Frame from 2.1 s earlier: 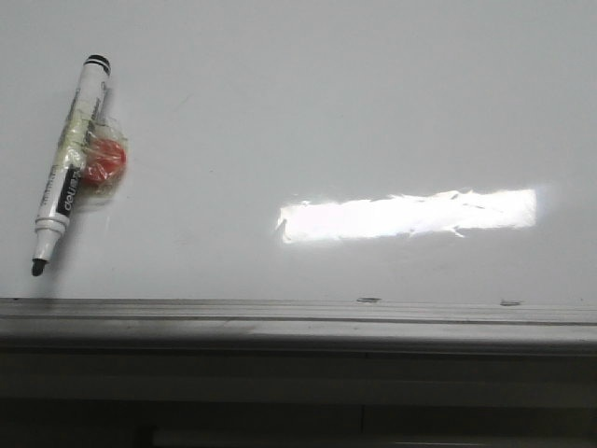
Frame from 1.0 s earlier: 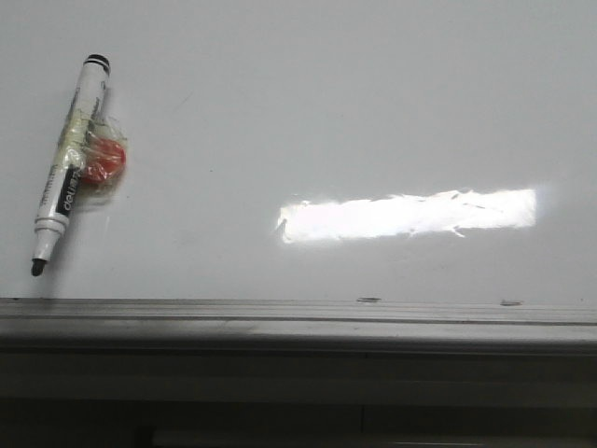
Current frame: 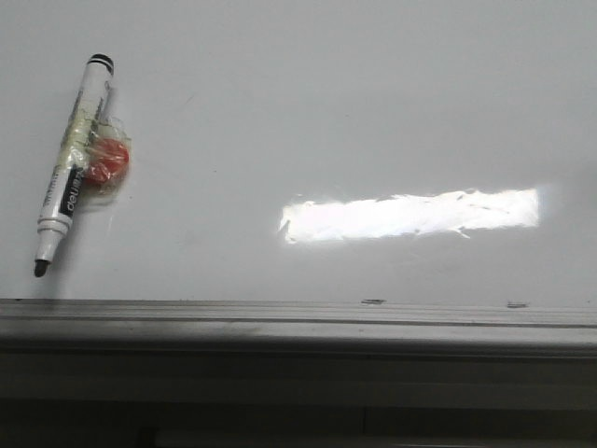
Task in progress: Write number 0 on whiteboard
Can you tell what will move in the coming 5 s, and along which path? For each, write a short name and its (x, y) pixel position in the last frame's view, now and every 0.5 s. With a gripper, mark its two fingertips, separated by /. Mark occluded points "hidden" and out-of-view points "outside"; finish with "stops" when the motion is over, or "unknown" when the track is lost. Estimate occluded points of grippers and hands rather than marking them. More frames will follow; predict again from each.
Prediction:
white marker with taped red magnet: (77, 161) (77, 161) (90, 151) (151, 102) (213, 52) (243, 40) (244, 42) (240, 41) (234, 38) (225, 37) (259, 36)
left gripper: outside outside (62, 158)/(15, 158) (116, 163)/(92, 146) (170, 169)/(168, 134) (187, 188)/(201, 139) (184, 190)/(200, 140) (181, 189)/(195, 139) (175, 185)/(188, 137) (168, 183)/(182, 135) (163, 183)/(177, 133)
right gripper: outside outside outside outside outside outside outside (269, 52)/(250, 13) (260, 44)/(245, 9) (253, 30)/(238, 4) (299, 25)/(282, 4)

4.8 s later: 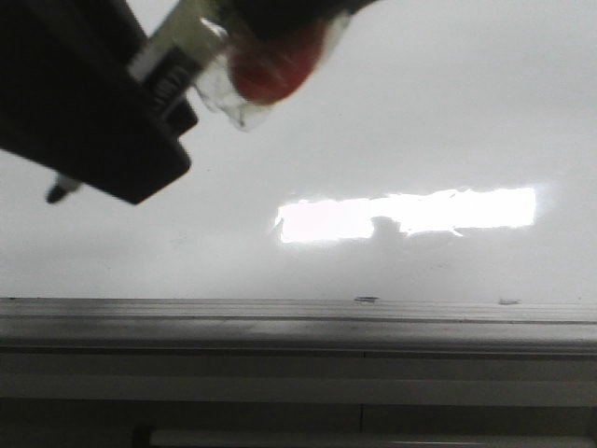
white marker with taped red magnet: (216, 35) (324, 37) (494, 14) (546, 8) (473, 21) (443, 50) (484, 76) (539, 38) (465, 44) (411, 65) hidden
right gripper: (252, 22)/(235, 2) (370, 30)/(353, 7) outside (530, 9)/(518, 0) (491, 17)/(481, 3) (457, 46)/(448, 29) (499, 74)/(488, 54) (553, 37)/(543, 19) (476, 42)/(468, 23) (423, 63)/(414, 43) outside

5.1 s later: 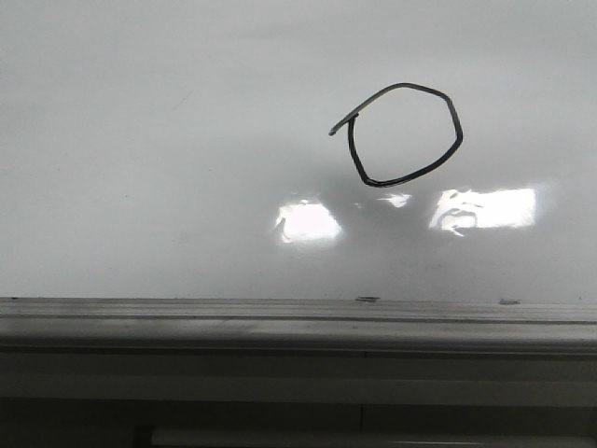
white marker with taped red magnet: hidden (131, 0) (98, 0) (92, 0) (87, 0) (96, 9) (240, 82) (289, 97) (290, 110) stops
left gripper: outside outside (75, 42)/(47, 23) (67, 37)/(45, 21) (65, 30)/(45, 14) outside (246, 118)/(211, 119) (302, 128)/(260, 128) (331, 118)/(254, 121) (254, 47)/(165, 56) outside

